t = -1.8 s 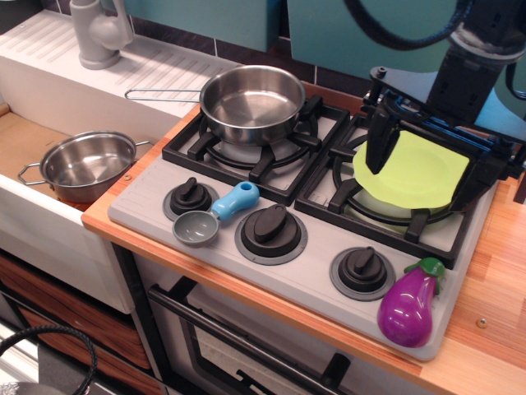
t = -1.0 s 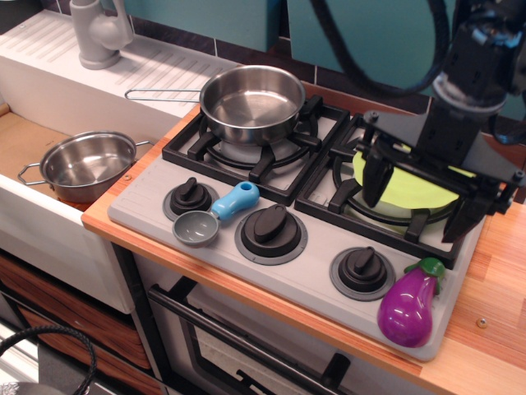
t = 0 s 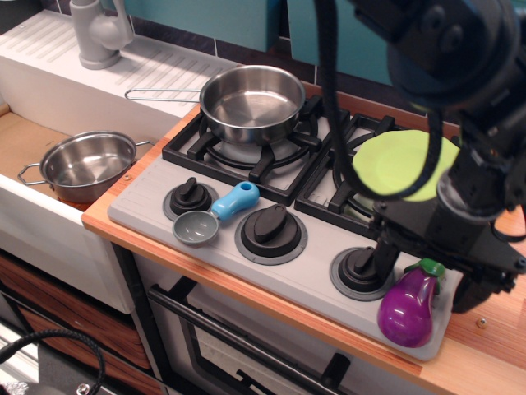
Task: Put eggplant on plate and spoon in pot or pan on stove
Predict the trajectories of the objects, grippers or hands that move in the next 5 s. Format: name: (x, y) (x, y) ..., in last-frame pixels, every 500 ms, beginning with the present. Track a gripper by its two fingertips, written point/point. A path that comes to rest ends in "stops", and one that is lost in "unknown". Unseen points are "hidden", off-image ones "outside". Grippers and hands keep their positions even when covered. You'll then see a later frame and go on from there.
purple toy eggplant: (410, 304) (414, 307) (421, 310) (426, 321) (430, 302) (426, 220) (408, 166) (410, 168) (414, 181) stops
black robot gripper: (381, 276)/(459, 311) (387, 291)/(462, 325) (395, 294)/(461, 323) (401, 303)/(455, 327) (405, 282)/(459, 308) (399, 200)/(455, 226) (388, 152)/(436, 173) (391, 156)/(435, 175) (387, 165)/(445, 190) (383, 150)/(450, 179) (368, 104)/(434, 137)

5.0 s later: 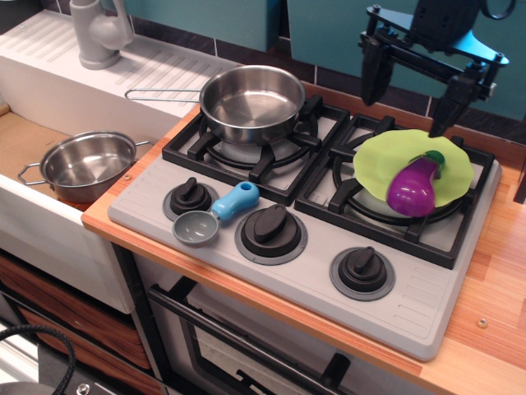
black robot gripper: (368, 104)/(434, 137) (350, 83)/(414, 115) (331, 62)/(394, 94) (268, 54)/(321, 86) (239, 70)/(292, 101) (223, 108)/(277, 140) (214, 143)/(266, 177) (212, 164)/(262, 196) (210, 176)/(260, 206) (210, 178)/(260, 207) (211, 184)/(254, 210)

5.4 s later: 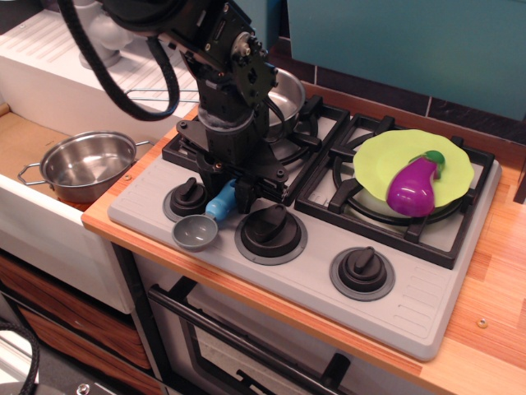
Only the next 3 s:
gray spoon with blue handle: (210, 216) (209, 216) (211, 141) (224, 77) (242, 58) (250, 87) (252, 109)
black robot gripper: (215, 196)/(243, 213) (213, 196)/(243, 213) (218, 125)/(249, 142) (233, 64)/(263, 80) (250, 46)/(277, 61) (248, 61)/(284, 79) (241, 68)/(288, 90)

